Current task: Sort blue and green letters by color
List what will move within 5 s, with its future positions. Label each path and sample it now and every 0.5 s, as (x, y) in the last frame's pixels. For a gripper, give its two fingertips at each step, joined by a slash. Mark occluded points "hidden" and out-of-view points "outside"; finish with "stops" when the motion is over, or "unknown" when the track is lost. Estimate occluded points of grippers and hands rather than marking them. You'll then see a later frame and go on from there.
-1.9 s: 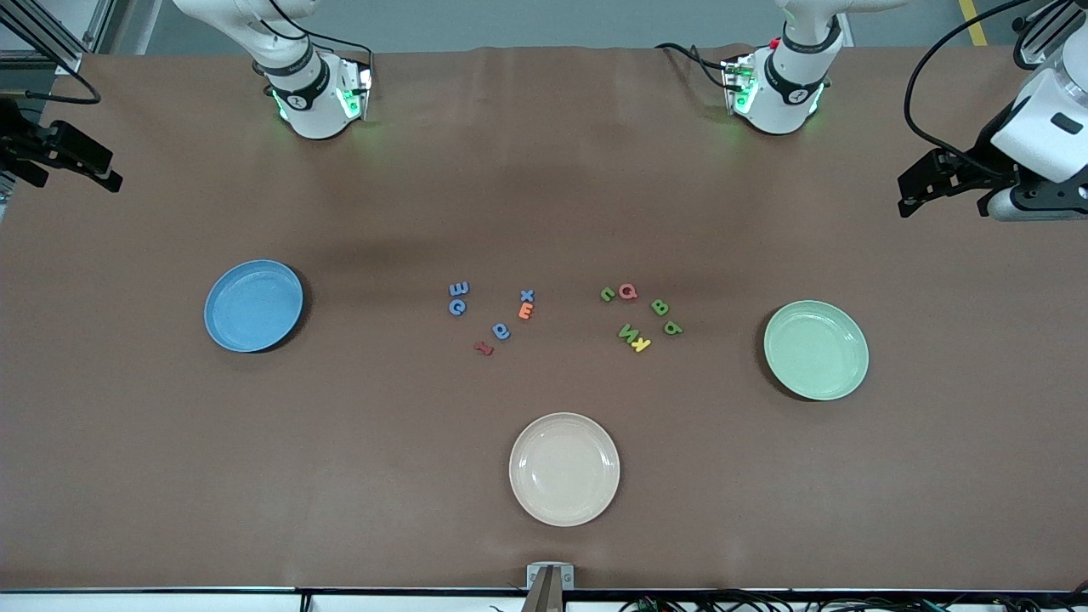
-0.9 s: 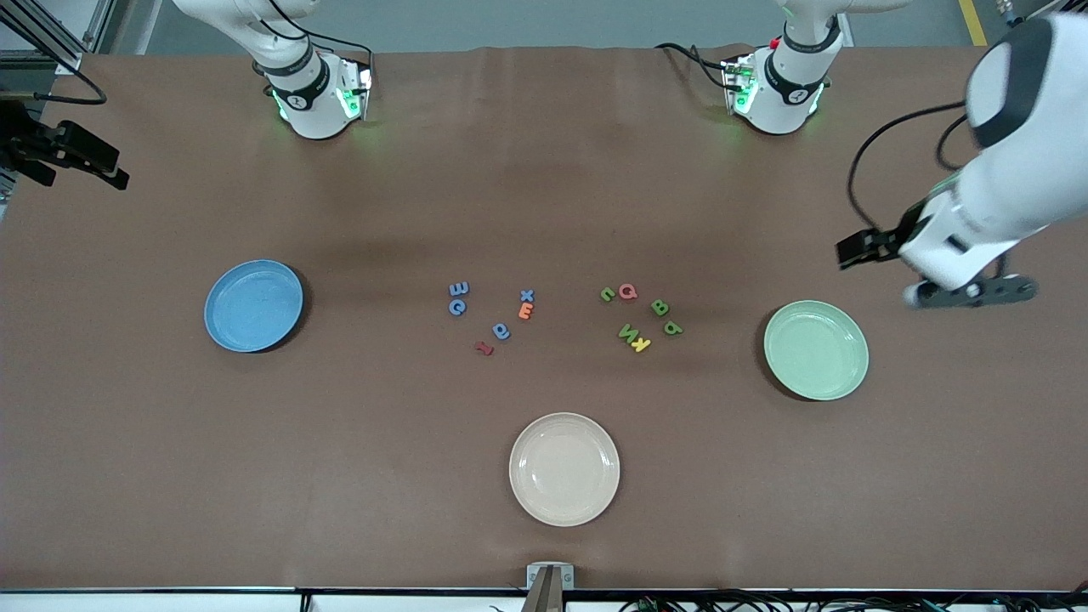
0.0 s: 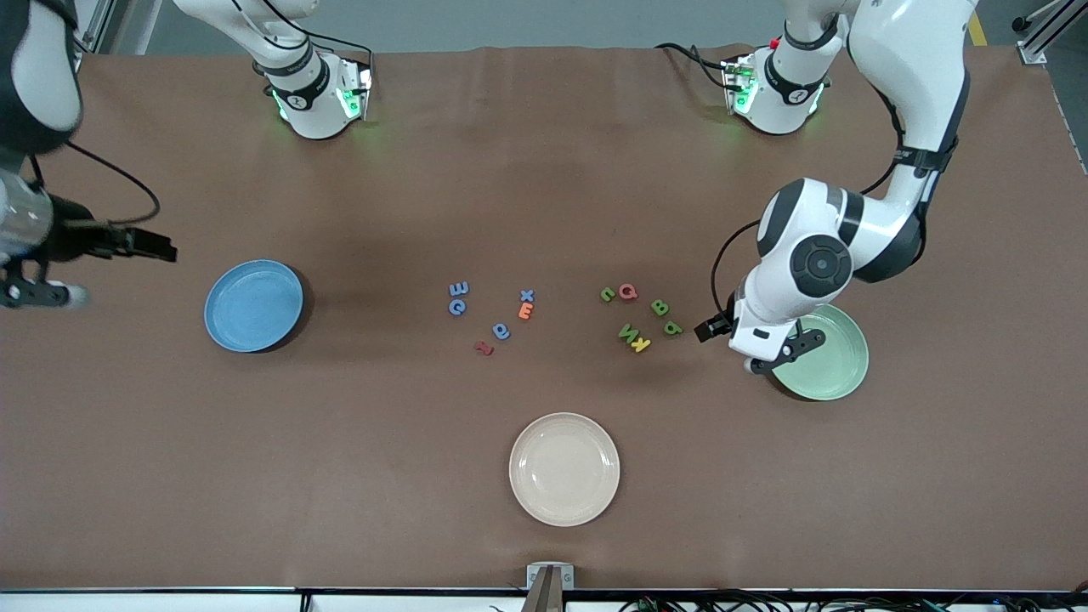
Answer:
green letter P: (672, 328) hidden hidden hidden hidden hidden hidden hidden hidden (830, 350) hidden
robot's left gripper: (708, 333)/(748, 314) (666, 337)/(699, 316) (656, 336)/(679, 317) (659, 336)/(678, 319) (663, 336)/(676, 323) (666, 334)/(675, 325) (705, 349)/(714, 340) (791, 350)/(802, 342) (833, 345)/(844, 339) (830, 351)/(842, 344) (819, 360)/(856, 342)
robot's right gripper: (112, 251)/(171, 253) (230, 283)/(281, 301) (357, 302)/(394, 336) (447, 316)/(480, 348) (467, 321)/(494, 349) (484, 320)/(507, 344) (491, 322)/(510, 341) (494, 328)/(506, 340) (432, 333)/(446, 344) (338, 309)/(355, 316) (282, 298)/(299, 302)

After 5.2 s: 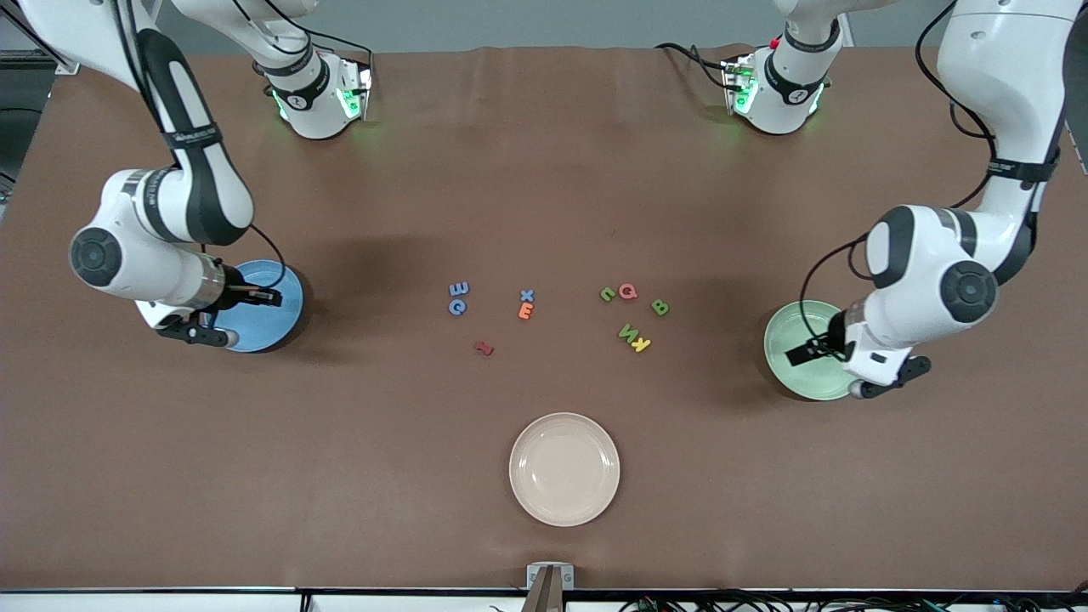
robot's left gripper: (790, 358)/(830, 339) (703, 336)/(742, 315) (660, 319)/(690, 293) (659, 310)/(679, 289) (660, 316)/(676, 296) (651, 314)/(666, 296) (659, 317)/(666, 308) (740, 334)/(749, 326) (809, 341)/(819, 335) (806, 340)/(817, 334) (822, 344)/(833, 338)
robot's right gripper: (260, 298)/(276, 301) (236, 293)/(269, 298) (270, 289)/(312, 300) (358, 292)/(402, 296) (411, 306)/(454, 305) (432, 307)/(470, 307) (438, 306)/(471, 307) (442, 308)/(468, 308) (445, 310)/(461, 310) (348, 308)/(365, 307) (254, 295)/(271, 291)

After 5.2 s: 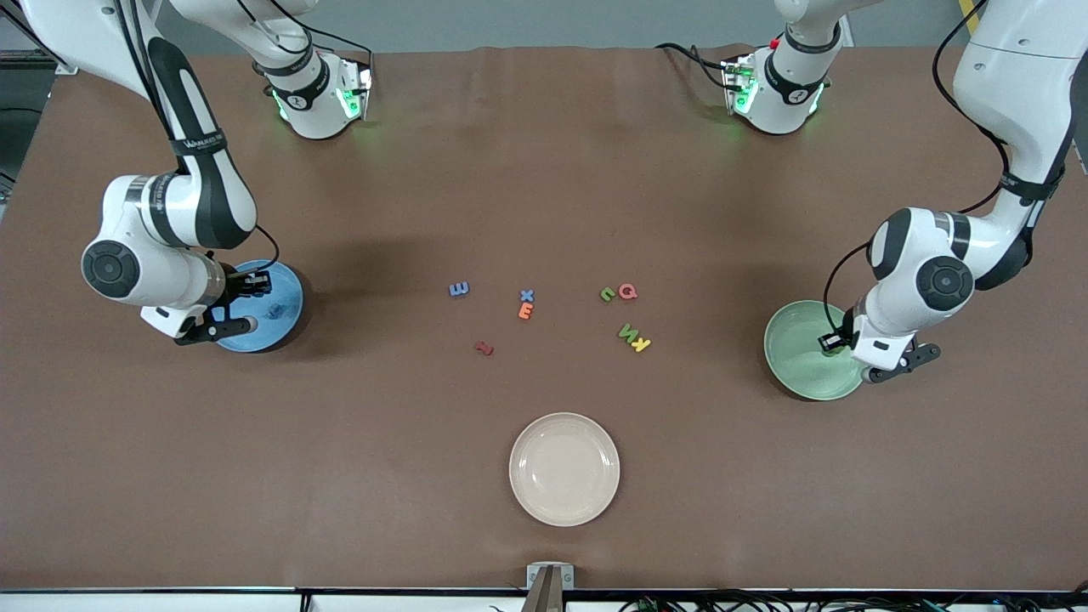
robot's left gripper: (830, 345)/(841, 340) (830, 351)/(841, 346) (828, 355)/(840, 349) (815, 363)/(851, 345) (763, 364)/(798, 342) (692, 351)/(720, 328) (637, 344)/(658, 318) (619, 342)/(637, 316) (619, 340)/(632, 320) (621, 339)/(630, 326) (641, 351)/(649, 338)
robot's right gripper: (248, 292)/(265, 289) (240, 297)/(256, 294) (236, 302)/(260, 297) (226, 302)/(271, 293) (305, 292)/(350, 289) (386, 283)/(431, 280) (433, 287)/(474, 284) (435, 292)/(474, 290) (443, 291)/(474, 289) (451, 289)/(469, 288) (415, 285)/(433, 284)

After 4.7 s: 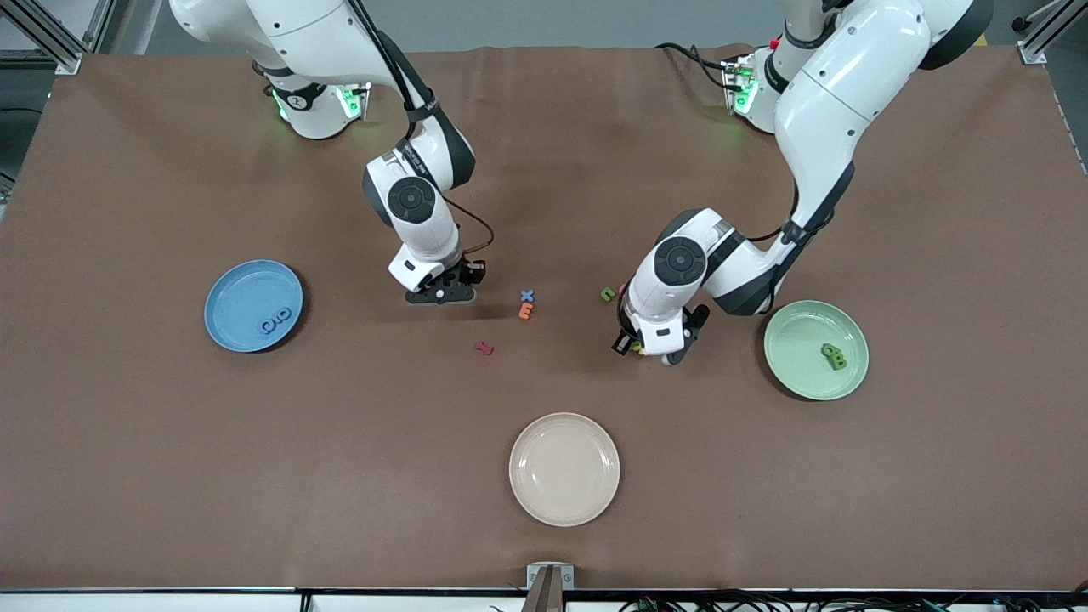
robot's left gripper: (623, 343)/(631, 331) (661, 358)/(670, 344) (763, 369)/(775, 357) (830, 354)/(845, 346) (851, 346)/(866, 339) (848, 350)/(863, 343) (840, 358)/(854, 352) (834, 362)/(848, 355) (831, 364)/(858, 352) (815, 370)/(853, 351) (751, 360)/(790, 339)
robot's right gripper: (450, 288)/(467, 287) (378, 287)/(397, 285) (263, 290)/(283, 287) (239, 290)/(279, 283) (299, 285)/(345, 286) (404, 271)/(446, 285) (476, 267)/(519, 275) (501, 287)/(543, 292) (507, 287)/(544, 290) (509, 290)/(544, 293) (515, 292)/(543, 294)

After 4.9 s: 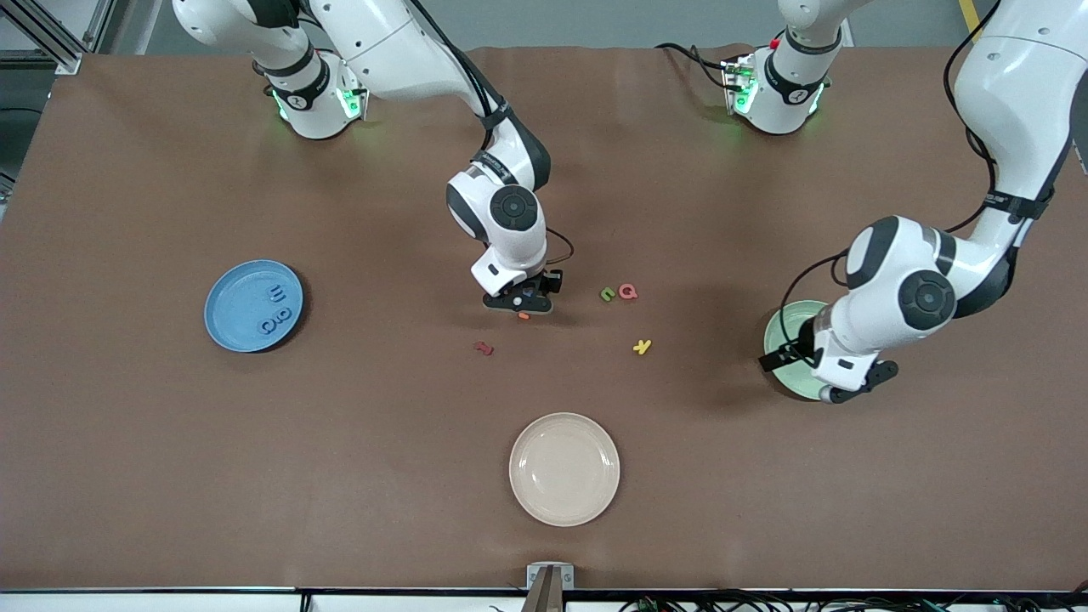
robot's left gripper: (768, 363)/(807, 344) (696, 346)/(732, 321) (637, 325)/(665, 300) (607, 309)/(628, 283) (598, 305)/(615, 283) (597, 305)/(613, 285) (600, 301)/(608, 291) (607, 319)/(614, 309) (681, 362)/(689, 353) (773, 374)/(783, 367) (842, 373)/(854, 368)
robot's right gripper: (512, 291)/(544, 294) (520, 292)/(542, 293) (520, 294)/(532, 294) (440, 284)/(453, 284) (293, 284)/(307, 281) (227, 269)/(244, 264) (207, 273)/(252, 261) (192, 286)/(240, 275) (150, 302)/(208, 299) (100, 291)/(164, 290) (85, 282)/(151, 284)

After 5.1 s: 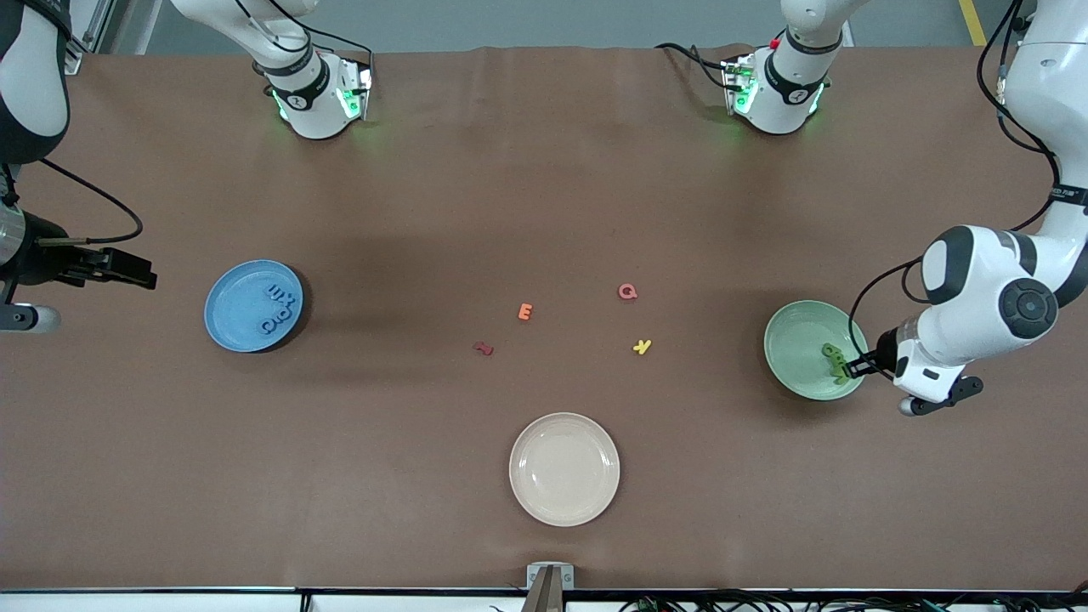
robot's left gripper: (848, 372)/(859, 367) (847, 367)/(858, 364) (841, 368)/(862, 361) (832, 371)/(873, 358) (838, 366)/(886, 355) (895, 340)/(957, 331) (907, 330)/(974, 322) (891, 296)/(965, 288) (938, 239)/(1012, 231) (933, 208)/(1004, 200) (919, 207)/(991, 201)
robot's right gripper: (87, 280)/(152, 282) (77, 261)/(143, 264) (46, 227)/(115, 231) (48, 200)/(118, 202) (45, 178)/(115, 180) (47, 179)/(116, 181) stops

